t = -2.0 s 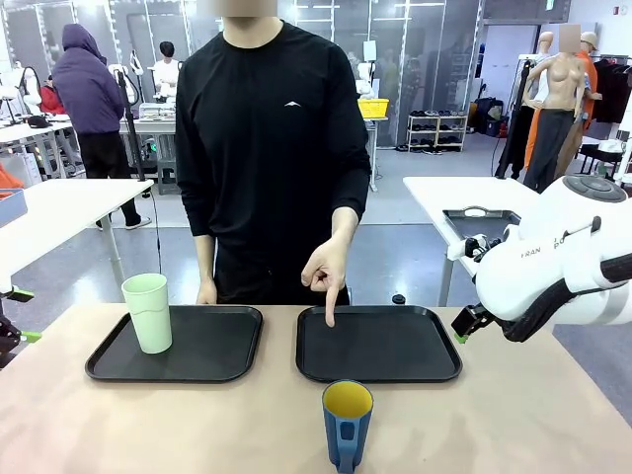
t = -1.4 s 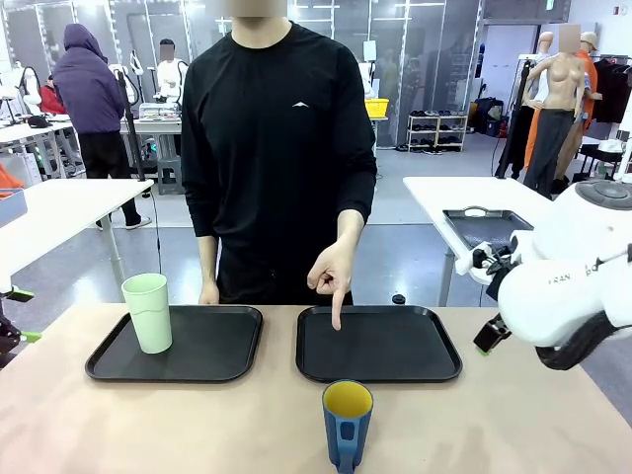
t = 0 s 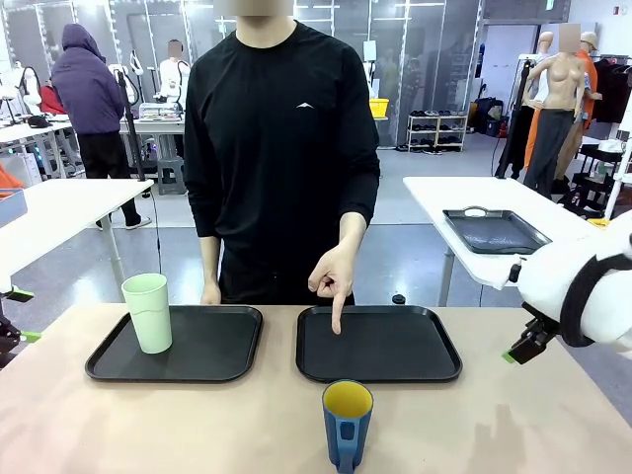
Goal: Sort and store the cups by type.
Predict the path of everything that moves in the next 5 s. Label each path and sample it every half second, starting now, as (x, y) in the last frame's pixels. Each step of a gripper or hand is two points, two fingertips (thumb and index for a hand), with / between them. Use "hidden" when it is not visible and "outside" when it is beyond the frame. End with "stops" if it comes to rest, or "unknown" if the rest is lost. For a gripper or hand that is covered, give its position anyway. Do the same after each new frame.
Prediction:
robot's right gripper: (532, 332)/(509, 358) (527, 326)/(507, 354) (544, 341)/(538, 376) (526, 345)/(528, 383) (509, 343)/(518, 382) (502, 345)/(516, 386) (493, 350)/(509, 389) (488, 351)/(506, 392) (432, 369)/(455, 408) (394, 386)/(417, 423) (362, 389)/(381, 428)

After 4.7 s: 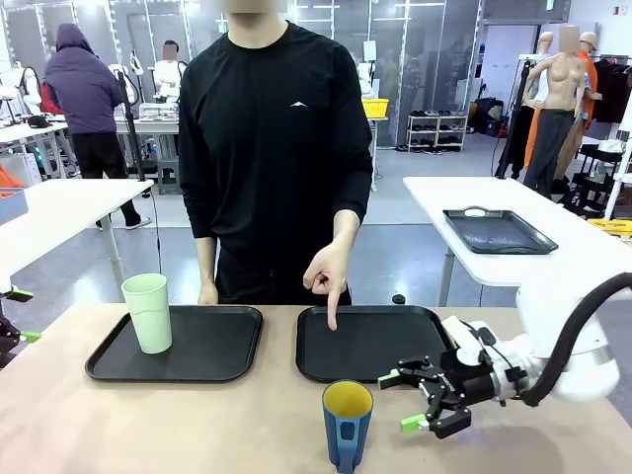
blue mug with yellow interior: (348, 425) (348, 425) (348, 425) (348, 425) (348, 425) (347, 425) (355, 405) (377, 350) (390, 303) (386, 287) (389, 291)
hand on the left: (215, 313)/(208, 327) (215, 313)/(208, 327) (214, 313)/(207, 327) (215, 313)/(208, 327) (215, 313)/(208, 327) (215, 313)/(208, 327) (216, 314)/(209, 328) (222, 315)/(215, 329) (226, 315)/(219, 330) stops
hand on the right: (307, 287)/(333, 330) (306, 287)/(332, 329) (306, 286)/(331, 329) (307, 285)/(332, 328) (307, 285)/(332, 327) (302, 276)/(322, 302) (316, 278)/(327, 281) (350, 300)/(356, 307) (352, 305)/(359, 314) (355, 306)/(362, 315) (357, 308)/(363, 317)
robot's right gripper: (380, 386)/(401, 424) (353, 393)/(372, 432) (342, 400)/(365, 440) (337, 403)/(358, 444) (332, 404)/(352, 445) (330, 410)/(343, 439) (336, 397)/(350, 430) (364, 333)/(375, 361) (380, 280)/(386, 302) (376, 274)/(380, 293) (379, 278)/(383, 297)

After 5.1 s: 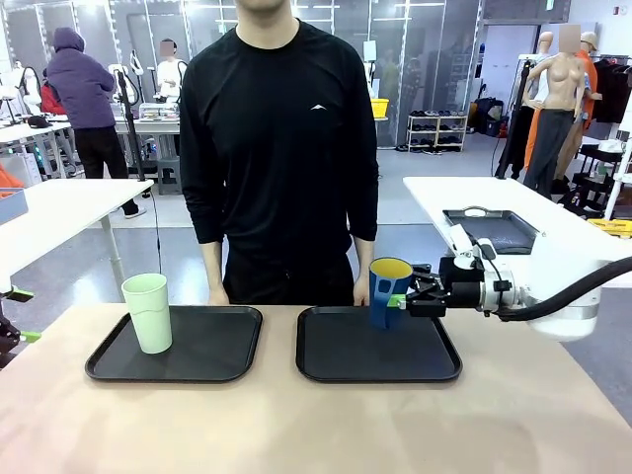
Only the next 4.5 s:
blue mug with yellow interior: (390, 292) (382, 299) (381, 312) (379, 323) stops
robot's right gripper: (379, 279)/(383, 298) (374, 288)/(375, 304) (373, 303)/(375, 319) (372, 310)/(374, 327) (373, 310)/(375, 331) (382, 311)/(384, 332) (405, 317)/(409, 338) (433, 311)/(434, 333) (440, 312)/(440, 334) (438, 312)/(438, 335)

